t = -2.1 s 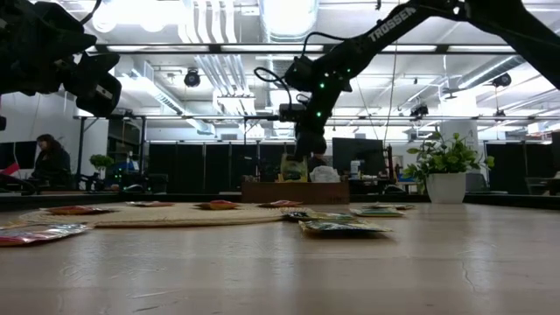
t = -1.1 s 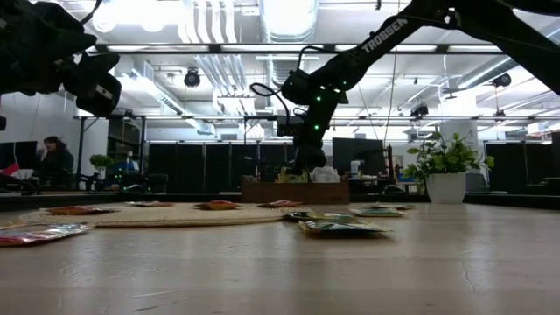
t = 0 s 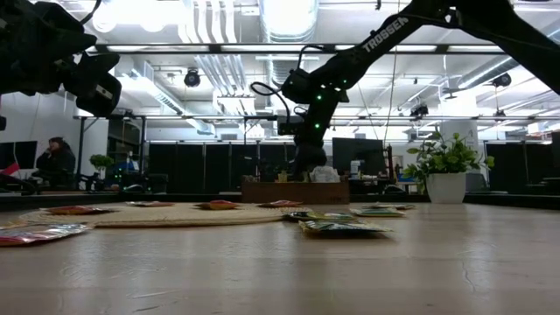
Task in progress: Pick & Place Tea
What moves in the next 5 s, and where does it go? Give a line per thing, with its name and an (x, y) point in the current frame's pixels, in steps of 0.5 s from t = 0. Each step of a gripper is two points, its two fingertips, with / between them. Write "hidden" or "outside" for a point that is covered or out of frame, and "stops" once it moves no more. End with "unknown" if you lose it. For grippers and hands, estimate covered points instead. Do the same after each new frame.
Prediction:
yellow-green tea packet: (377, 213) (377, 213) (377, 213) (377, 213) (377, 213) (377, 213) (377, 213) (379, 213) (382, 213) (364, 201) (332, 181)
robot's right gripper: (295, 174)/(295, 168) (298, 162)/(298, 153) (302, 134)/(304, 129) (319, 125)/(320, 128) (346, 127)/(344, 140) (378, 173)/(371, 182) (395, 208)/(388, 211) (394, 216)/(389, 218) (389, 216)/(388, 216) (369, 188)/(369, 188) (342, 158)/(342, 158)

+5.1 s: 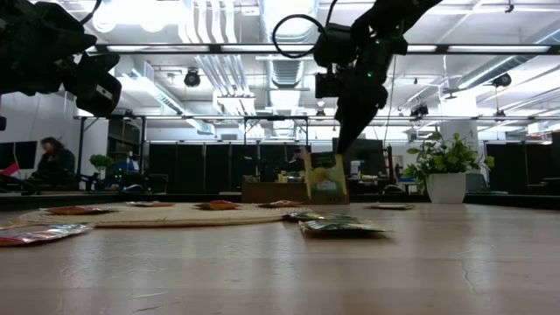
yellow-green tea packet: (326, 177) (320, 162) (315, 146) (308, 144) (297, 162) (294, 174) (295, 180) (294, 178) (296, 182) stops
robot's right gripper: (339, 154)/(339, 154) (325, 133)/(325, 133) (319, 122)/(319, 122) (308, 123)/(308, 123) (296, 138)/(296, 138) (291, 159)/(291, 159) (301, 165)/(301, 165) (295, 160)/(295, 160) (299, 167)/(299, 167) (311, 176)/(311, 176) (310, 169)/(311, 169)

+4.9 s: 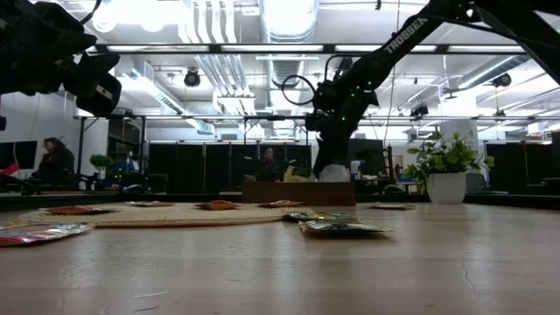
yellow-green tea packet: (390, 207) (390, 207) (390, 207) (390, 207) (390, 207) (390, 207) (390, 207) (390, 207) (390, 207) (387, 202) (347, 171)
robot's right gripper: (313, 173)/(313, 174) (312, 160)/(312, 162) (337, 140)/(330, 146) (346, 129)/(337, 136) (395, 136)/(380, 146) (397, 168)/(379, 172) (380, 182)/(363, 181) (383, 193)/(367, 191) (390, 212)/(377, 213) (375, 207)/(375, 207) (337, 166)/(337, 166)

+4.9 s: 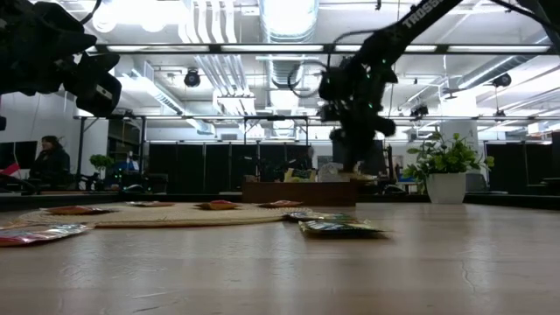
yellow-green tea packet: (354, 176) (300, 143) (300, 167) (299, 177) (300, 177) (301, 177) (303, 178) (302, 183) (302, 186) hidden hidden
robot's right gripper: (345, 175)/(345, 175) (300, 137)/(300, 137) (299, 160)/(299, 160) (297, 170)/(297, 170) (298, 173)/(298, 173) (300, 177)/(302, 171) (288, 160)/(290, 154) (302, 179)/(302, 173) (299, 180)/(296, 173) (312, 188)/(309, 178) (306, 174)/(303, 165)

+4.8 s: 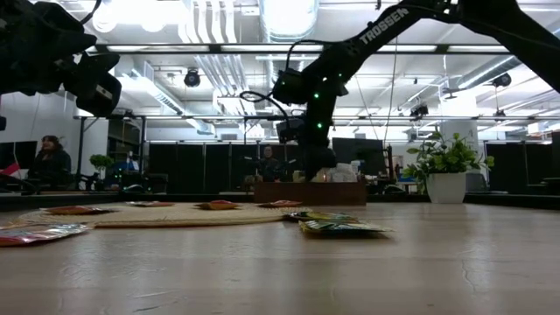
yellow-green tea packet: (319, 216) (319, 216) (319, 216) (319, 216) (319, 216) (319, 216) (312, 216) (300, 211) (289, 197) (270, 168) (270, 149)
robot's right gripper: (307, 181)/(304, 171) (307, 159)/(307, 154) (296, 99)/(291, 107) (302, 85)/(282, 92) (298, 147)/(270, 147) (298, 189)/(270, 190) (302, 214)/(275, 215) (285, 216)/(275, 216) (275, 212)/(275, 212) (257, 157)/(257, 157) (267, 142)/(267, 142)

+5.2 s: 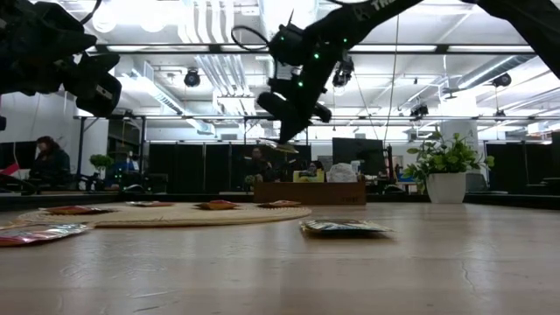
yellow-green tea packet: (277, 145) (303, 158) (312, 166) (311, 171) (309, 173) (307, 176) (307, 178) (308, 178) (309, 179) (310, 182) (311, 184)
robot's right gripper: (279, 143)/(280, 143) (309, 150)/(309, 150) (313, 159)/(313, 159) (315, 168)/(315, 168) (311, 168)/(311, 168) (312, 170)/(316, 170) (313, 171)/(325, 169) (311, 158)/(326, 156) (289, 148)/(291, 147) (298, 174)/(300, 172) (304, 189)/(307, 188)

